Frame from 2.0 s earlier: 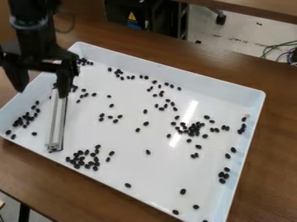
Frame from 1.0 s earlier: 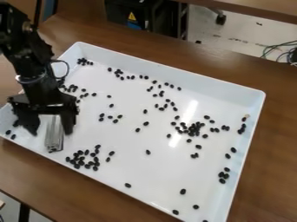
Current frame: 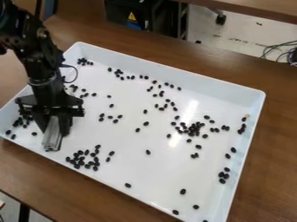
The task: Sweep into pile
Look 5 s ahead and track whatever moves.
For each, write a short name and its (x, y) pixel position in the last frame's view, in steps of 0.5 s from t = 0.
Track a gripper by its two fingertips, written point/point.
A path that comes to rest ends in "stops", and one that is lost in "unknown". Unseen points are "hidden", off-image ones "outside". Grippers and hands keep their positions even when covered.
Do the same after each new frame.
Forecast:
silver aluminum bar: (56, 120) (101, 111) (159, 147) (191, 162) (212, 172) (212, 176) (204, 168) (124, 126) (73, 93) (74, 63) (126, 102)
black beans: (126, 120) (126, 120) (126, 120) (126, 120) (126, 120) (126, 120) (125, 119) (115, 116) (108, 113) (105, 112) (105, 112)
black robot gripper: (45, 133)/(65, 135) (84, 121)/(102, 130) (134, 166)/(155, 177) (169, 180)/(191, 191) (194, 191)/(217, 201) (193, 196)/(216, 206) (187, 186)/(208, 196) (108, 139)/(126, 147) (58, 106)/(76, 114) (58, 77)/(76, 83) (107, 114)/(125, 122)

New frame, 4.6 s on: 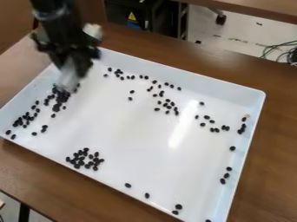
silver aluminum bar: (80, 57) (141, 110) (218, 146) (236, 151) (235, 130) (231, 135) (227, 138) (200, 125) (173, 111) (141, 98) (89, 85)
black beans: (105, 112) (105, 112) (105, 112) (105, 112) (105, 112) (105, 112) (105, 112) (101, 111) (96, 111) (91, 110) (80, 111)
black robot gripper: (63, 71)/(81, 77) (122, 122)/(141, 131) (200, 159)/(221, 172) (216, 165)/(239, 177) (214, 143)/(238, 152) (212, 147)/(235, 157) (208, 150)/(230, 159) (184, 136)/(204, 143) (159, 122)/(178, 128) (129, 108)/(147, 113) (76, 95)/(94, 99)

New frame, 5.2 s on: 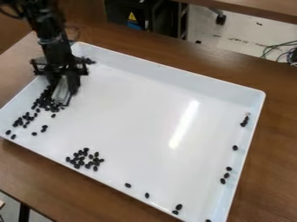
silver aluminum bar: (68, 80) (69, 55) (103, 90) (147, 143) (182, 173) (197, 165) (201, 167) (190, 174) (131, 143) (74, 117) (61, 101)
black robot gripper: (55, 89)/(73, 94) (55, 67)/(74, 73) (86, 102)/(106, 108) (129, 154)/(149, 163) (163, 184)/(184, 196) (179, 177)/(200, 188) (183, 178)/(204, 189) (171, 184)/(192, 197) (114, 151)/(133, 161) (57, 124)/(76, 133) (44, 108)/(63, 116)

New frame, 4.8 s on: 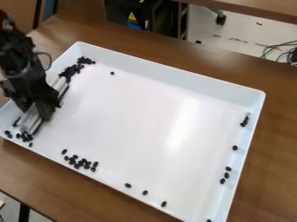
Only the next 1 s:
silver aluminum bar: (45, 106) (85, 95) (102, 106)
black robot gripper: (27, 113)/(46, 121) (69, 101)/(87, 109) (87, 114)/(104, 121)

